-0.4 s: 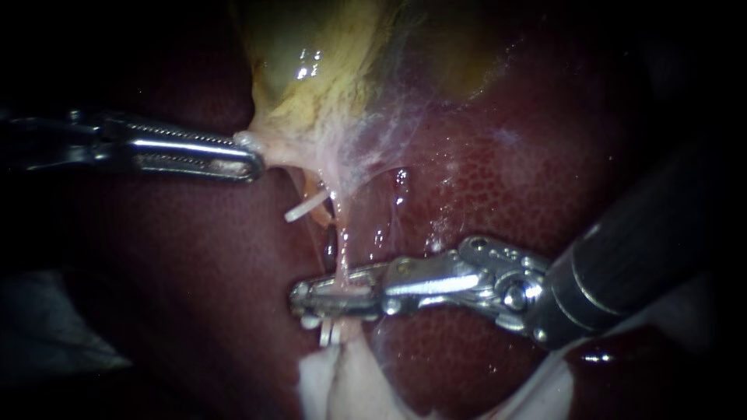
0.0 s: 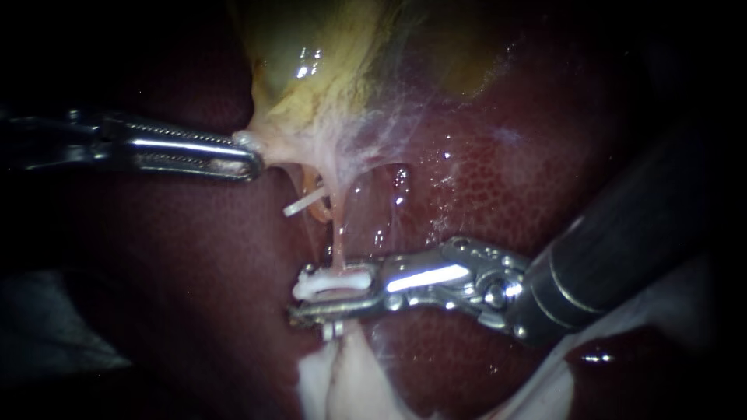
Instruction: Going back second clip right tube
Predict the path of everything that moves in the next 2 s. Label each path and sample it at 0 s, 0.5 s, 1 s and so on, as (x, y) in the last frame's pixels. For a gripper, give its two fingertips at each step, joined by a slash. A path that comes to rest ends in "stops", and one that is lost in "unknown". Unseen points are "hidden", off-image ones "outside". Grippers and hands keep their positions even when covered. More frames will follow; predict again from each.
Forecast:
white surgical clip: (333, 283) (342, 274) (340, 275) (340, 275) (350, 277)
right gripper: (305, 273)/(291, 315) (327, 249)/(317, 287) (389, 216)/(379, 276) (442, 203)/(437, 275) (462, 204)/(460, 278)

